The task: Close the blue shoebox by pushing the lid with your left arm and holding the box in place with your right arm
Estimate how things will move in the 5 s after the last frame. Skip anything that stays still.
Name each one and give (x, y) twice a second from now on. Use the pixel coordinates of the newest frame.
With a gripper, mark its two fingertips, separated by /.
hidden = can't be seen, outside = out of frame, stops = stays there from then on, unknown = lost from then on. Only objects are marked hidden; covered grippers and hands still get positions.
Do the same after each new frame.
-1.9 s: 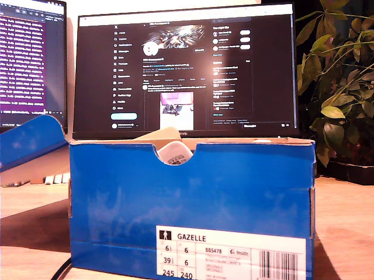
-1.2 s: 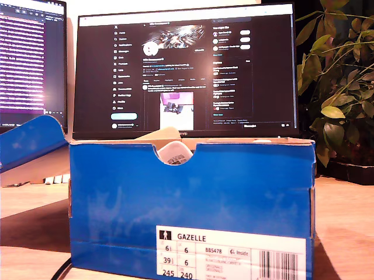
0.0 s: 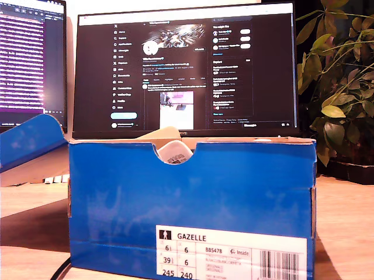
blue shoebox lid: (44, 155) (44, 155) (44, 155) (44, 155) (45, 151) (52, 132) (69, 112) (95, 80) (145, 73) (191, 120) (199, 136)
left gripper: outside outside (13, 108)/(12, 114) (20, 150)/(19, 155) (24, 162)/(23, 167) (26, 143)/(25, 147) (43, 105)/(41, 109) (86, 50)/(85, 54) (139, 13)/(138, 16) (171, 0)/(170, 2) (163, 13)/(162, 18)
right gripper: outside outside (335, 101)/(338, 105) (304, 150)/(307, 155) (293, 154)/(296, 158) (295, 159)/(299, 163) (293, 163)/(297, 167) (293, 163)/(296, 167) (329, 171)/(333, 176) (328, 122)/(331, 126) (284, 104)/(288, 107)

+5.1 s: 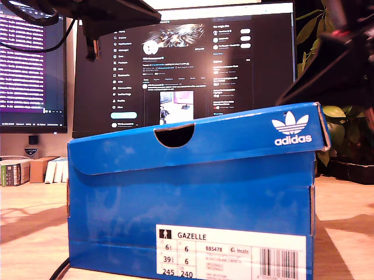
blue shoebox lid: (199, 136) (198, 156) stops
left gripper: (161, 16)/(160, 22) (155, 20)/(154, 26) (135, 44)/(133, 50) (89, 57)/(88, 61) (52, 46)/(50, 51) (15, 35)/(13, 40) outside outside outside outside outside
right gripper: (275, 104)/(279, 107) (277, 128)/(281, 132) (291, 120)/(294, 124) (319, 106)/(323, 109) outside outside outside outside outside outside outside

